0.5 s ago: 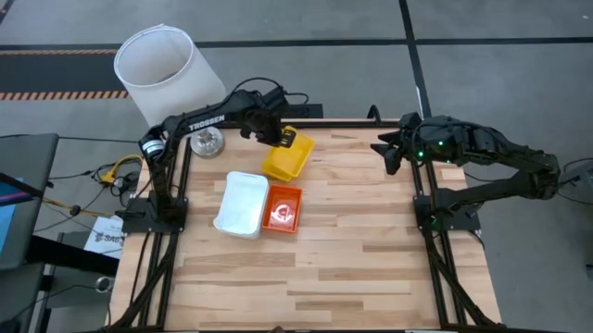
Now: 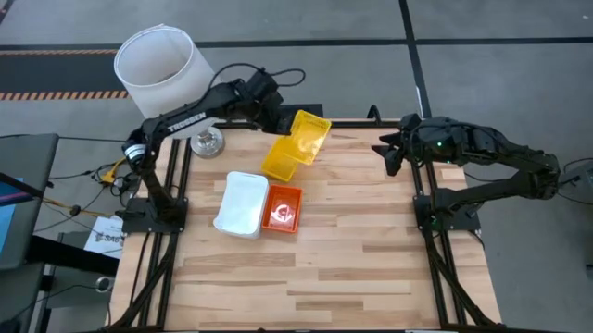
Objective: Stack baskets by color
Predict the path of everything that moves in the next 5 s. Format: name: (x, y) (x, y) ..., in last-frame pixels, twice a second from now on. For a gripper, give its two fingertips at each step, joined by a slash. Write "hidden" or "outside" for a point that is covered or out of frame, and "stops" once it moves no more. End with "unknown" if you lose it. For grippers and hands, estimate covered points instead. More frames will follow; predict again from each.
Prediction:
yellow plastic basket: (306, 137) (297, 143) (289, 150) (283, 155) (282, 158) stops
robot's left gripper: (289, 134)/(289, 134) (282, 142)/(282, 142) (270, 147)/(270, 147) (266, 152)/(266, 152) (267, 154)/(268, 154) (264, 150)/(269, 152) (265, 157)/(265, 157) (275, 148)/(276, 148) (257, 160)/(257, 160) (221, 180)/(220, 181) (220, 198)/(220, 198)
robot's right gripper: (371, 148)/(379, 139) (372, 148)/(379, 140) (369, 149)/(377, 140) (366, 153)/(374, 144) (366, 153)/(373, 145) (366, 153)/(373, 145) (366, 154)/(373, 145) (366, 153)/(373, 144) (357, 153)/(363, 142) (368, 146)/(369, 133) (376, 168)/(376, 156)

